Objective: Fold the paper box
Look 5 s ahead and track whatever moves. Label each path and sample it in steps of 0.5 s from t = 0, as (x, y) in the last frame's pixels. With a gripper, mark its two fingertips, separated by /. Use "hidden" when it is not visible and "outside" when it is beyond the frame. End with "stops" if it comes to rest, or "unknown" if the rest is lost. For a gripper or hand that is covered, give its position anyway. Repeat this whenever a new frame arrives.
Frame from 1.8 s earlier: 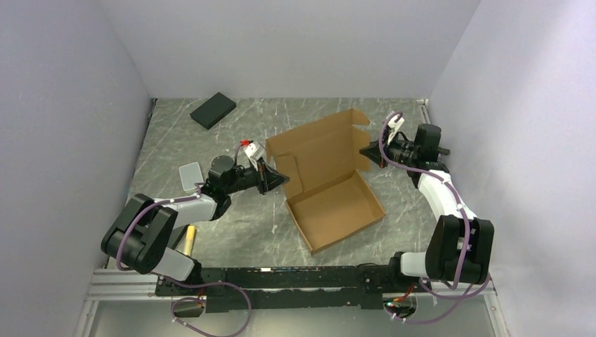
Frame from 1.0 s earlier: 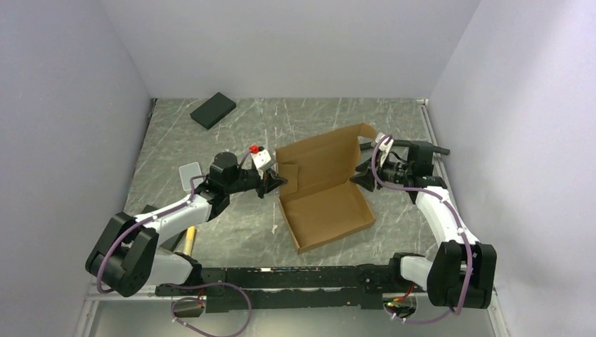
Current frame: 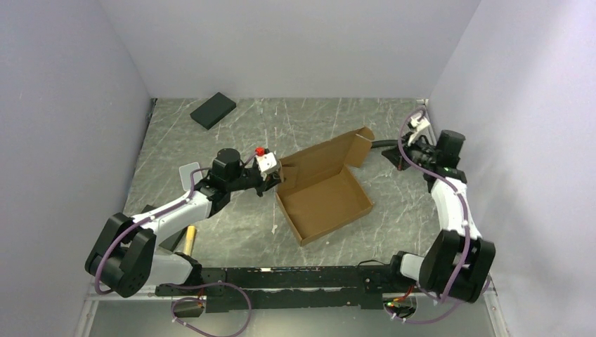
brown cardboard box: (325, 188) (326, 190) (328, 192) (330, 195) (329, 198) (326, 202) (325, 203) (319, 192) (319, 179) (317, 174) (316, 173)
robot's left gripper: (285, 179)/(285, 179) (286, 180)/(286, 181) (286, 178)/(287, 180) (285, 182)/(288, 190) (269, 165)/(283, 183) (247, 183)/(268, 187) (229, 196)/(253, 195) (227, 190)/(252, 192) (224, 166)/(246, 169) (237, 171)/(252, 183) (244, 179)/(249, 184)
robot's right gripper: (382, 151)/(382, 151) (359, 151)/(360, 151) (358, 170)/(358, 170) (380, 168)/(381, 168) (376, 171)/(383, 167) (356, 219)/(358, 188) (357, 240)/(350, 213) (353, 213)/(352, 192) (350, 195)/(350, 195) (348, 189)/(348, 189) (347, 187)/(347, 187)

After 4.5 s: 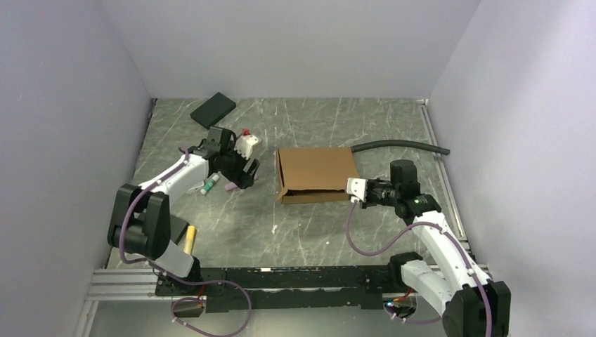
pink marker: (241, 182) (241, 182) (251, 194) (271, 202) (286, 194) (291, 181) (308, 183) (313, 183) stops
robot's left gripper: (238, 171)/(252, 184) (245, 179)/(248, 182) (246, 182)/(247, 182) (274, 195)/(275, 194) (284, 192)/(285, 191) (288, 176)/(289, 172) (285, 181)/(287, 174) (263, 206)/(273, 198) (232, 190)/(256, 190) (209, 170)/(232, 170) (210, 178)/(224, 181)
robot's right gripper: (348, 188)/(348, 188) (347, 187)/(347, 187) (344, 187)/(344, 187) (333, 184)/(333, 184) stops

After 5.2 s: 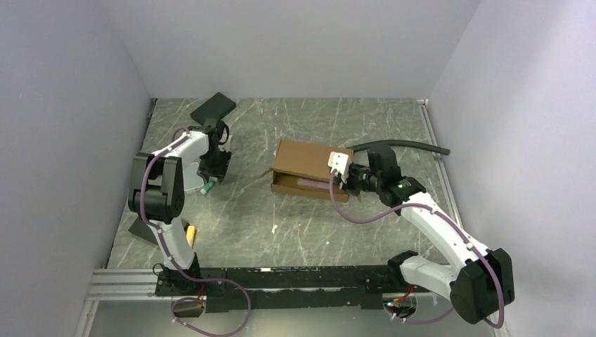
green and white glue stick: (210, 184) (212, 185) (223, 187) (253, 199) (284, 223) (302, 230) (302, 210) (298, 196) (294, 188) stops
robot's left gripper: (209, 181)/(220, 183) (211, 184)/(216, 185) (222, 180)/(226, 180) (252, 196)/(254, 195) (287, 224)/(288, 224) (305, 225)/(307, 225) (300, 207)/(301, 205) (295, 195)/(296, 192) (291, 186)/(292, 183) (291, 186)/(294, 178) (290, 202)/(295, 195)

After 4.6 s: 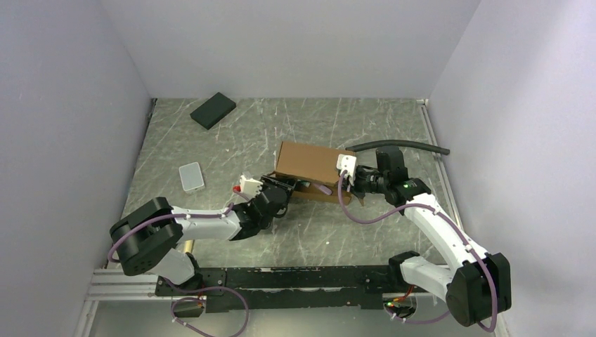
green and white glue stick: (298, 182) (296, 185) (294, 187) (292, 190) stops
robot's left gripper: (292, 186)/(295, 179) (285, 211)/(291, 203) (236, 226)/(253, 213) (200, 218)/(225, 203) (191, 219)/(214, 206) (185, 231)/(200, 219) (185, 236)/(200, 222) (199, 233)/(212, 220) (196, 235)/(207, 211) (200, 250)/(202, 227) (199, 249)/(200, 233)

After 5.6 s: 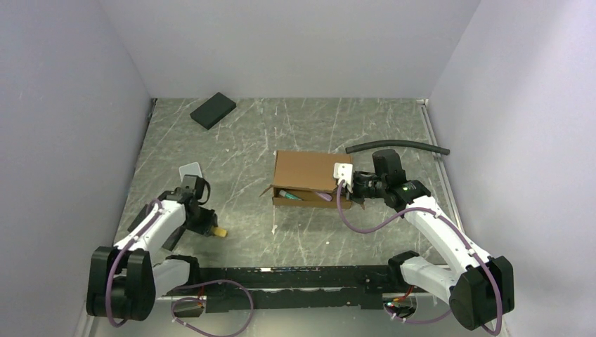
yellow marker: (210, 229) (251, 213) (283, 221) (297, 214) (289, 208) (291, 200) (292, 193) (292, 191) (296, 190) stops
robot's left gripper: (213, 233)/(216, 227) (254, 218)/(256, 215) (290, 233)/(293, 231) (299, 217)/(302, 214) (291, 211)/(294, 207) (293, 200)/(295, 196) (295, 194)/(296, 190) (296, 192)/(297, 187) (295, 193)/(297, 187) (288, 216)/(292, 211) (246, 199)/(259, 203)

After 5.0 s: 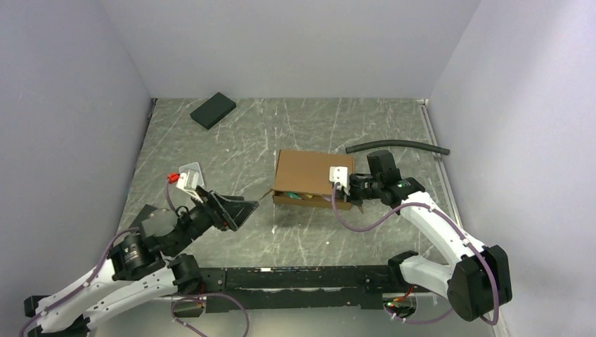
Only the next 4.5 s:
robot's left gripper: (245, 198)/(259, 202) (246, 191)/(257, 190) (263, 196)/(268, 196) (269, 203)/(272, 203) (268, 207)/(272, 206) (270, 207)/(273, 206) (269, 206)/(272, 206) (266, 205)/(270, 204) (258, 197)/(273, 194) (262, 192)/(276, 187)
robot's right gripper: (332, 196)/(332, 196) (333, 198)/(333, 197) (333, 198)/(333, 198) (333, 198)/(333, 198) (334, 201)/(334, 201) (334, 203)/(334, 202) (336, 215)/(334, 205) (341, 208)/(341, 193) (353, 178)/(366, 171) (352, 180)/(357, 181)

